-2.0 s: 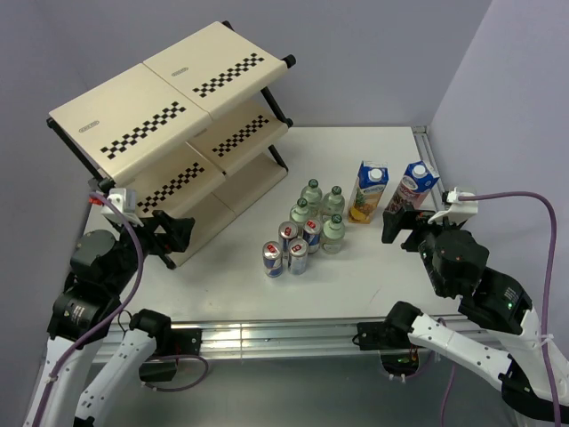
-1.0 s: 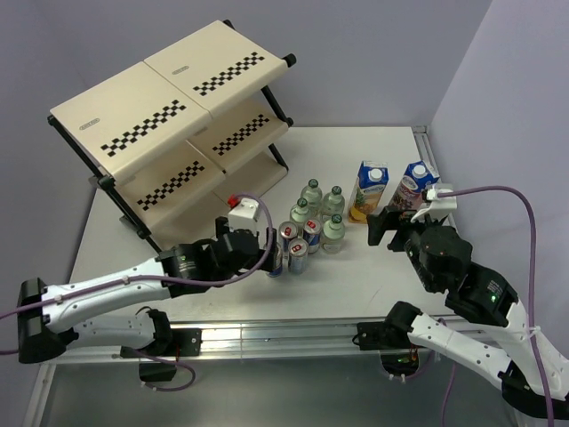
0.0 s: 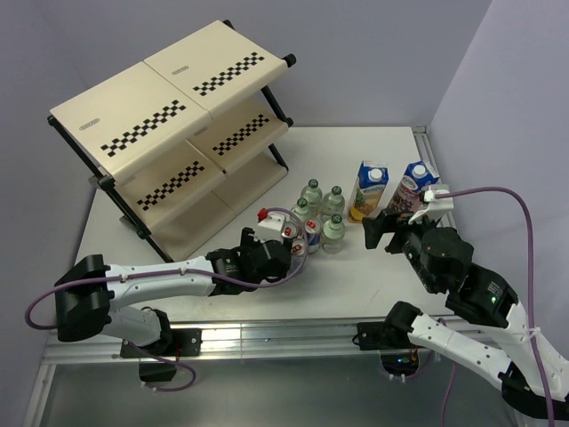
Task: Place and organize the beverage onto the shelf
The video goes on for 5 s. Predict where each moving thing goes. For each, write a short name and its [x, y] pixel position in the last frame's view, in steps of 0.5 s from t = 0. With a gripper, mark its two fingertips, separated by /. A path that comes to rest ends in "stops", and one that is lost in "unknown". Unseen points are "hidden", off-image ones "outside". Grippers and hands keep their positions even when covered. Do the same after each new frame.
blue and silver can: hidden hidden [253, 244] [260, 256] [263, 269] [262, 273] [256, 248] [264, 201] [270, 156] [269, 123] [258, 112]
robot's left gripper: [258, 250]/[283, 257] [253, 250]/[272, 254] [238, 236]/[259, 238] [246, 241]/[264, 250] [256, 255]/[270, 270] [257, 260]/[269, 276] [228, 222]/[259, 242] [183, 201]/[219, 208] [176, 214]/[213, 218] stops
robot's right gripper: [363, 217]/[398, 214] [356, 218]/[390, 213] [309, 242]/[333, 224] [272, 265]/[277, 238] [267, 289]/[261, 262] [261, 290]/[256, 270] [252, 261]/[254, 239] [252, 227]/[260, 209] [267, 161]/[281, 152] [259, 125]/[274, 115] [247, 113]/[262, 103]

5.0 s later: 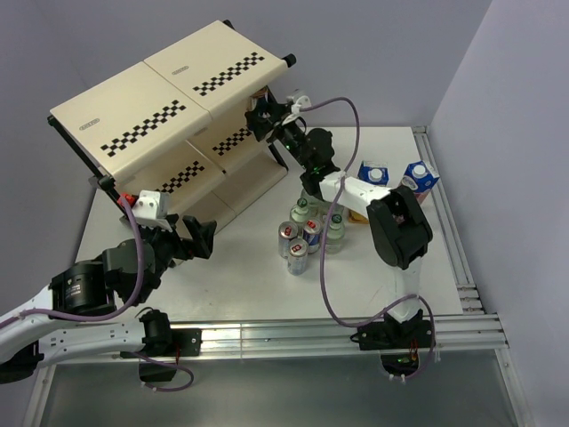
blue and silver can: [298, 257] [298, 257] [298, 257] [298, 257] [298, 257] [298, 257] hidden hidden hidden hidden [255, 238]
robot's left gripper: [179, 216]/[215, 221] [177, 216]/[214, 222] [178, 216]/[214, 223] [178, 215]/[214, 222] [192, 214]/[228, 219] [252, 229]/[285, 237] [281, 244]/[313, 251] [291, 245]/[310, 250] [292, 246]/[309, 249] [290, 250]/[309, 255] [254, 232]/[275, 238]
robot's right gripper: [247, 112]/[262, 103] [242, 111]/[256, 102] [241, 111]/[256, 101] [239, 117]/[261, 103] [254, 120]/[279, 103] [313, 141]/[346, 133] [336, 188]/[368, 186] [346, 190]/[379, 189] [344, 194]/[376, 192] [335, 200]/[365, 194] [309, 226]/[327, 204]

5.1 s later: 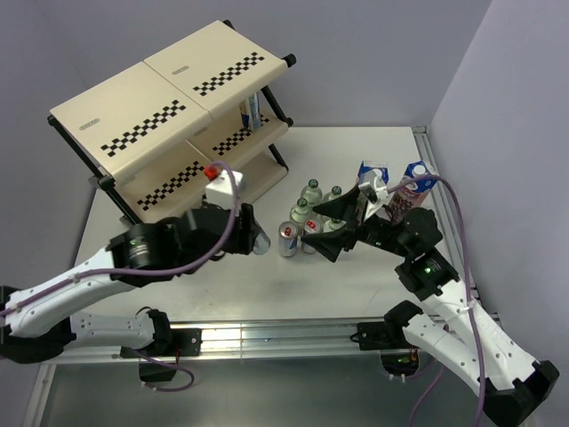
blue and silver can: [255, 238] [250, 246] [251, 259] [246, 255] [244, 218] [240, 157] [230, 132] [227, 127] stops
robot's left gripper: [238, 222]/[258, 228] [241, 233]/[255, 248] [244, 243]/[254, 261] [230, 227]/[249, 253] [168, 183]/[207, 189] [147, 194]/[186, 189] [148, 191]/[187, 185] [151, 190]/[188, 185] [151, 187]/[188, 182] stops
robot's right gripper: [301, 235]/[312, 208] [255, 267]/[255, 236] [244, 275]/[242, 253] [237, 270]/[236, 247] [235, 218]/[247, 202] [234, 150]/[250, 142] [218, 134]/[235, 125] [214, 128]/[231, 119] [214, 129]/[230, 119] [213, 139]/[236, 125] [215, 139]/[242, 123]

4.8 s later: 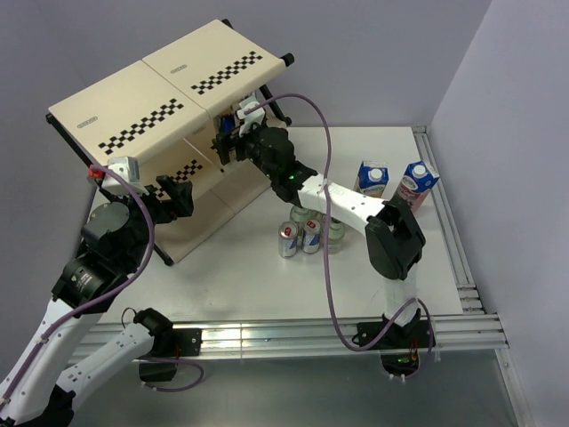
blue and silver can: [288, 239] [288, 239] [288, 239] [288, 239] [288, 239] [288, 240] [286, 241] [279, 244] [275, 244] [268, 241] [230, 207]
robot's left gripper: [153, 186]/[190, 182] [156, 186]/[192, 182] [161, 185]/[196, 181] [183, 198]/[214, 203] [203, 221]/[228, 233] [206, 227]/[230, 239] [205, 227]/[230, 239] [205, 227]/[229, 240] [206, 226]/[230, 240] [203, 224]/[227, 237] [170, 219]/[199, 227]
robot's right gripper: [214, 140]/[240, 124] [223, 141]/[251, 125] [256, 169]/[284, 152] [274, 225]/[298, 208] [275, 239]/[299, 223] [274, 243]/[297, 229] [271, 243]/[293, 233] [264, 252]/[285, 242] [266, 249]/[282, 242] [264, 251]/[280, 241] [223, 216]/[239, 202]

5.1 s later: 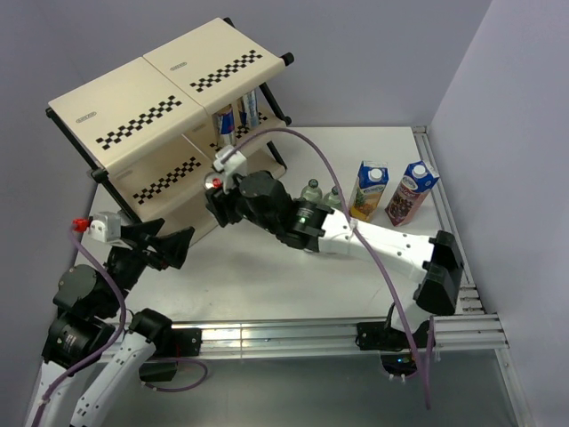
blue and silver can: [217, 195] [202, 178] [201, 175] [200, 171] [201, 164] [197, 155] [192, 152] stops
robot's right gripper: [208, 204]/[224, 190] [200, 188]/[215, 174] [200, 186]/[215, 172] [195, 181]/[211, 167] [195, 175]/[211, 162] [189, 161]/[206, 149] [178, 157]/[195, 145] [177, 156]/[194, 145] [176, 156]/[193, 145] [180, 160]/[197, 150] [180, 160]/[197, 150]

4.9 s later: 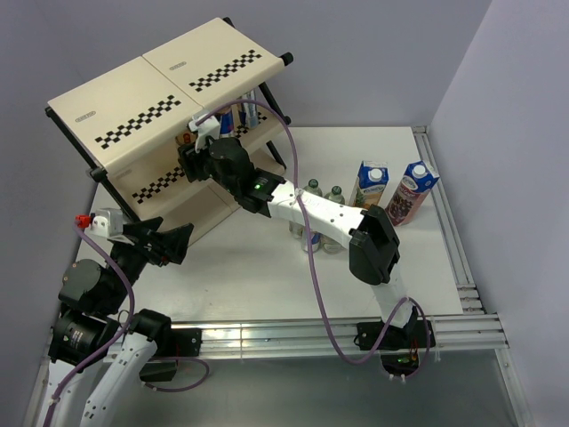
blue and silver can: [188, 152] [188, 152] [185, 152] [177, 150] stops
robot's left gripper: [162, 218]/[191, 223] [162, 218]/[191, 223] [162, 218]/[191, 223] [162, 218]/[191, 223] [162, 218]/[191, 223] [162, 218]/[191, 223] [178, 215]/[206, 216] [237, 228]/[264, 233] [283, 236]/[311, 244] [304, 222]/[329, 230] [304, 220]/[327, 227]
robot's right gripper: [180, 160]/[197, 150] [179, 160]/[196, 149] [177, 161]/[195, 149] [178, 174]/[195, 162] [182, 179]/[199, 167] [209, 189]/[226, 177] [274, 221]/[293, 211] [321, 233]/[341, 227] [335, 235]/[355, 229] [336, 238]/[356, 230] [338, 239]/[357, 231]

